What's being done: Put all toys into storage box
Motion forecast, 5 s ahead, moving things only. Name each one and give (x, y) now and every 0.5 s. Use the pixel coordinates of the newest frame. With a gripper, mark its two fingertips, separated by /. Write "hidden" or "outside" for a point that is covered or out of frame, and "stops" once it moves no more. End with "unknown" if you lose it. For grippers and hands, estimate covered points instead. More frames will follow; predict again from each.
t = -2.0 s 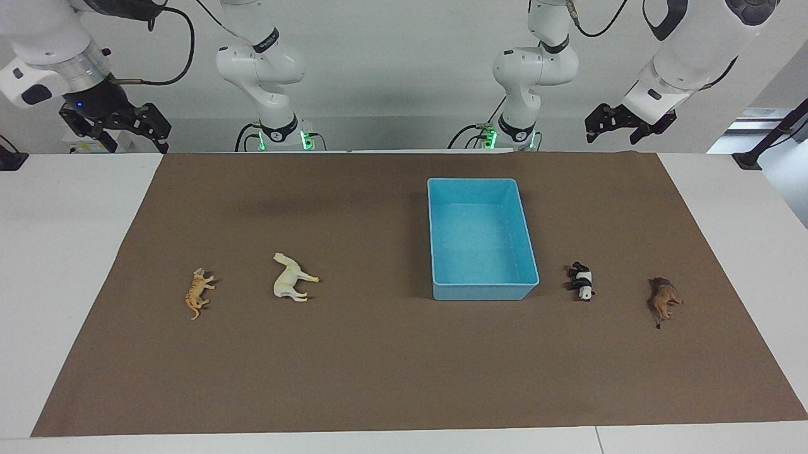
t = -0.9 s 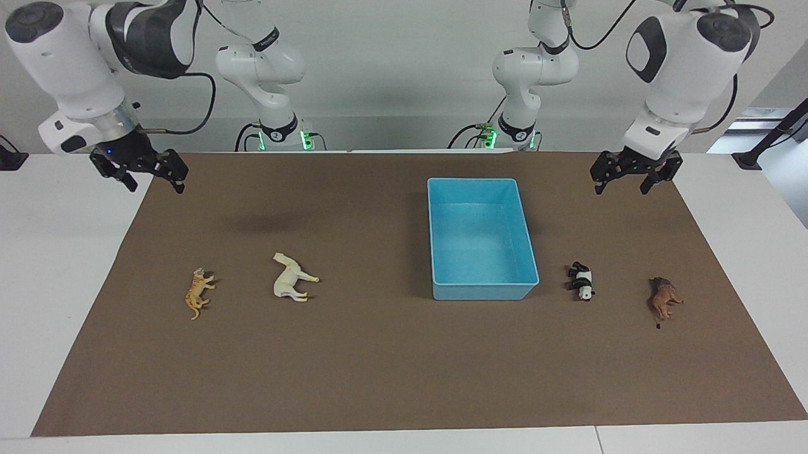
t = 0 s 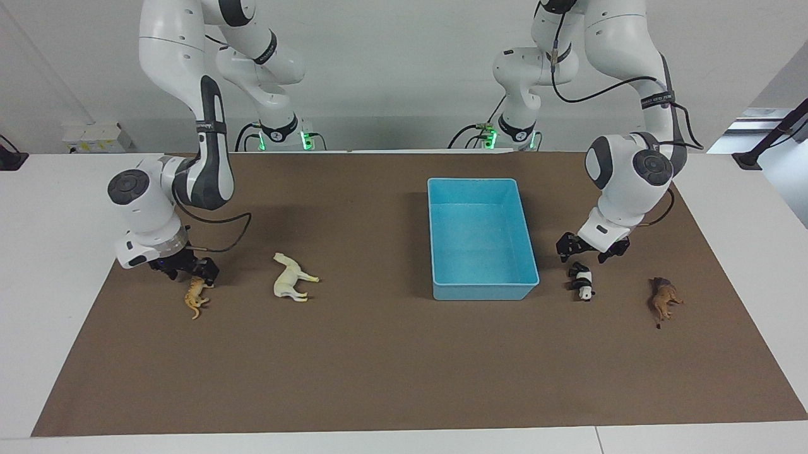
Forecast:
orange toy tiger: (197, 293) (196, 295) (192, 296) (188, 291) (181, 278) (181, 242) (255, 214) (375, 182) (473, 193) (477, 214) (447, 264)
toy panda: (582, 281) (582, 281) (582, 282) (586, 276) (592, 258) (535, 234) (497, 239) (480, 238) stops
robot's left gripper: (566, 259)/(600, 260) (566, 274)/(601, 274) (568, 281)/(602, 280) (573, 283)/(589, 283) (591, 261)/(607, 260) (510, 223)/(526, 222) (527, 225)/(566, 223) (647, 241)/(689, 248) (661, 274)/(701, 284) (664, 284)/(703, 293) (656, 292)/(695, 301)
robot's right gripper: (174, 278)/(209, 284) (173, 280)/(206, 286) (183, 287)/(202, 291) (184, 288)/(200, 291) (172, 273)/(190, 277) (174, 223)/(194, 225) (236, 203)/(256, 207) (382, 173)/(400, 178) (465, 192)/(482, 196) (459, 198)/(489, 205) (383, 207)/(419, 225)

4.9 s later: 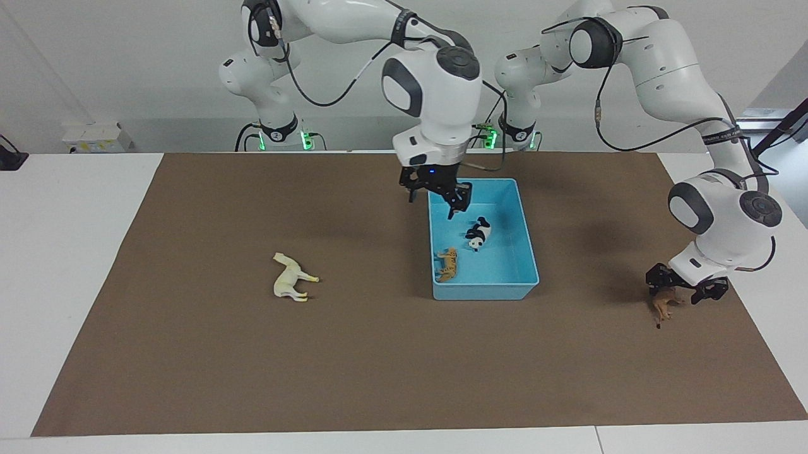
cream toy horse: (292, 277) (292, 277) (292, 277) (292, 279) (291, 282) (289, 277) (318, 239) (435, 199) (470, 214) (464, 249) (462, 256)
brown toy lion: (664, 299) (664, 301) (672, 304) (675, 294) (649, 264) (508, 255) (488, 256) stops
robot's left gripper: (656, 291)/(695, 299) (654, 297)/(692, 305) (662, 302)/(677, 305) (664, 287)/(679, 289) (600, 242)/(614, 240) (502, 234)/(527, 228) (549, 232)/(589, 225) (633, 169)/(677, 165) (620, 153)/(662, 150) (617, 155)/(659, 154) (611, 159)/(654, 159)
robot's right gripper: (418, 201)/(453, 216) (301, 242)/(337, 260) (270, 263)/(302, 276) (268, 275)/(300, 286) (273, 284)/(301, 293) (280, 278)/(293, 283) (317, 238)/(320, 239) (448, 196)/(451, 197) (467, 223)/(470, 224) (441, 214)/(470, 223) (391, 203)/(430, 214)

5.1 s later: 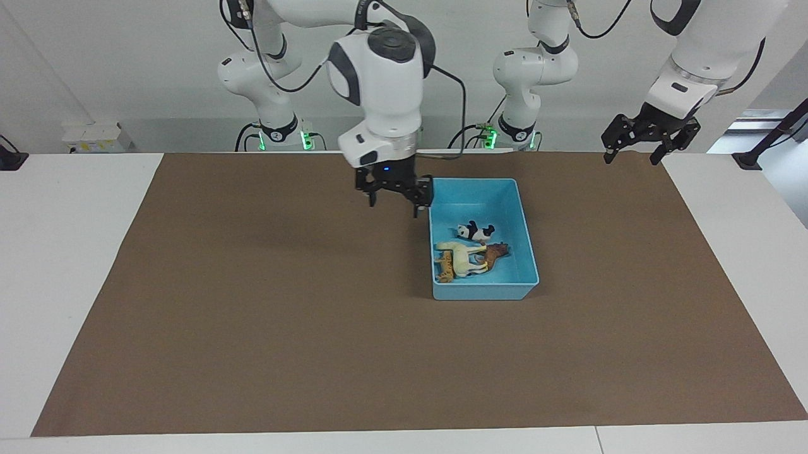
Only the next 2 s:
robot's left gripper: (610, 159)/(653, 160) (607, 160)/(649, 161) (601, 162)/(643, 163) stops
robot's right gripper: (374, 205)/(414, 215) (190, 218)/(239, 218) (150, 166)/(197, 165) (139, 145)/(188, 145) (128, 141)/(178, 141)

